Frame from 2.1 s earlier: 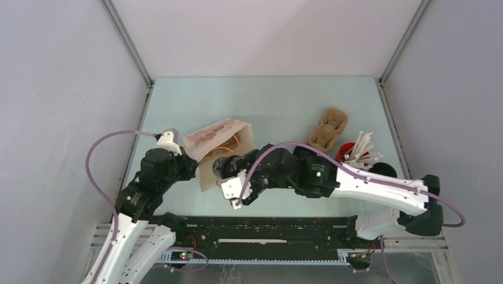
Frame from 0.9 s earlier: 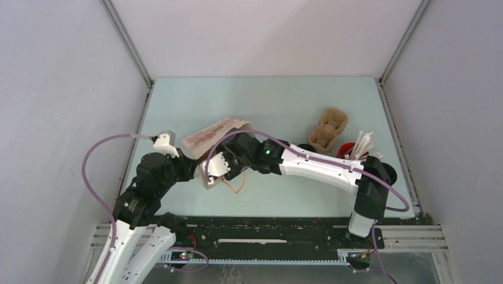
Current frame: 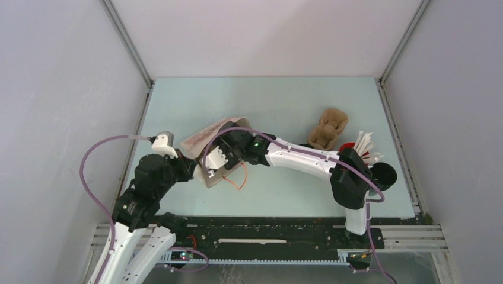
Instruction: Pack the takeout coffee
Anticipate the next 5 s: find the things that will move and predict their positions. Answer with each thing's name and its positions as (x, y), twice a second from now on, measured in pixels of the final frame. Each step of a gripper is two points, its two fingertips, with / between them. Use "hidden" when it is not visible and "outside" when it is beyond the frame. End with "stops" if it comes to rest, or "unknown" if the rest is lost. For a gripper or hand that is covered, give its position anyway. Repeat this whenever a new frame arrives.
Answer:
robot's left gripper: (196, 160)/(196, 160) (197, 160)/(197, 160) (202, 163)/(202, 163) (199, 163)/(199, 163) (197, 164)/(197, 164) (197, 164)/(197, 164) (197, 164)/(197, 164) (197, 164)/(198, 164) (174, 148)/(194, 146) (158, 117)/(175, 106) (186, 107)/(196, 97)
robot's right gripper: (234, 146)/(225, 132) (235, 151)/(226, 137) (234, 163)/(227, 147) (237, 146)/(230, 131) (234, 147)/(226, 133) (234, 145)/(225, 131) (231, 144)/(223, 130) (227, 143)/(220, 129) stops

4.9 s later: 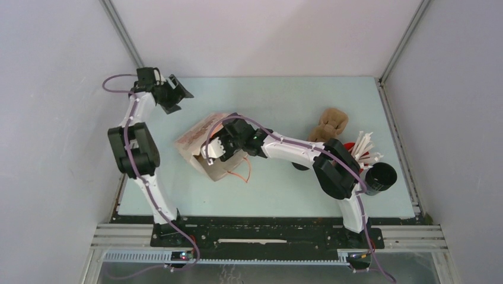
paper bag with orange handles: (211, 145) (211, 149) (210, 156) (209, 167) (213, 159) (217, 153) (217, 154) (216, 160) (218, 165) (221, 170) (222, 173)
robot's left gripper: (181, 107)/(193, 96) (207, 121)/(215, 112) (223, 133)/(230, 126) (238, 144)/(246, 139) (215, 118)/(231, 112) (175, 142)/(196, 135) (174, 146)/(185, 142) (191, 158)/(191, 158) (195, 174)/(195, 174) (198, 179)/(198, 179) (199, 176)/(199, 176)
robot's right gripper: (226, 143)/(219, 128) (224, 143)/(217, 129) (227, 150)/(220, 136) (231, 168)/(224, 152) (239, 167)/(236, 151) (238, 166)/(236, 149) (238, 167)/(236, 150) (236, 170)/(234, 153) (236, 174)/(236, 157) stops

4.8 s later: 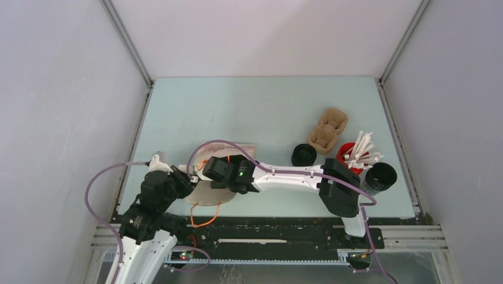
paper bag with orange handles: (222, 173) (222, 173) (222, 173) (223, 172) (223, 170) (223, 168) (224, 167) (224, 165) (224, 164) stops
robot's right gripper: (235, 174)/(236, 157) (235, 174)/(236, 157) (236, 178)/(239, 157) (237, 181)/(240, 159) (237, 180)/(241, 158) (235, 178)/(239, 156) (236, 177)/(241, 155) (237, 171)/(241, 157) (239, 166)/(241, 158) (240, 162)/(242, 154) (241, 161)/(243, 153)

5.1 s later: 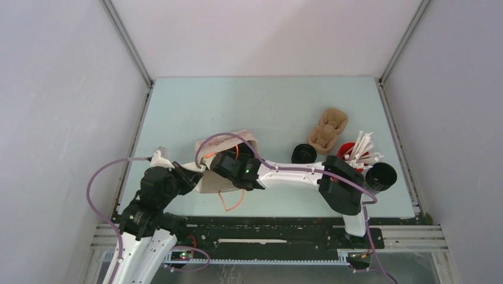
paper bag with orange handles: (225, 161) (222, 159) (221, 159) (222, 159) (223, 158) (228, 153) (229, 149) (226, 141) stops
robot's left gripper: (201, 174)/(201, 174) (201, 174)/(201, 174) (200, 174)/(200, 174) (199, 172)/(199, 172) (198, 169)/(198, 169) (201, 165)/(201, 165) (204, 157)/(204, 157) (207, 155)/(207, 154) (197, 163)/(202, 142) (180, 144)/(193, 132) (181, 139)/(198, 131)
robot's right gripper: (242, 161)/(244, 153) (237, 159)/(239, 149) (236, 163)/(240, 149) (239, 168)/(244, 152) (241, 175)/(248, 154) (259, 159)/(274, 135) (272, 135)/(294, 123) (272, 136)/(293, 126) (268, 137)/(288, 127) (281, 137)/(302, 127) (326, 133)/(352, 133)

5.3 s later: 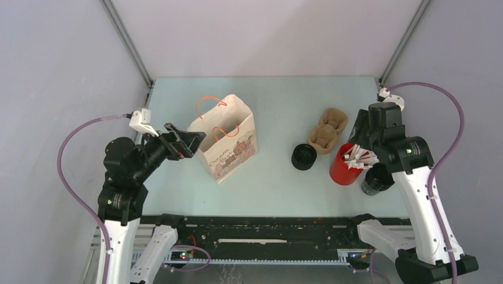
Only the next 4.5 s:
white wrapped straw: (358, 151) hidden hidden hidden hidden (227, 105) (228, 122) hidden hidden hidden
robot's left gripper: (186, 133)/(204, 132) (189, 134)/(207, 136) (188, 135)/(206, 136) (184, 135)/(204, 136) (170, 136)/(190, 134) (156, 144)/(177, 141) (156, 145)/(177, 142) (155, 145)/(176, 142) (116, 140)/(142, 136) (88, 143)/(116, 137)
robot's right gripper: (353, 135)/(372, 140) (339, 150)/(348, 150) (344, 155)/(350, 154) (347, 147)/(347, 147) (311, 106)/(311, 106) (246, 109)/(246, 109) (237, 115)/(237, 115) (234, 116)/(251, 99) (365, 111)/(392, 94) (384, 110)/(413, 98)

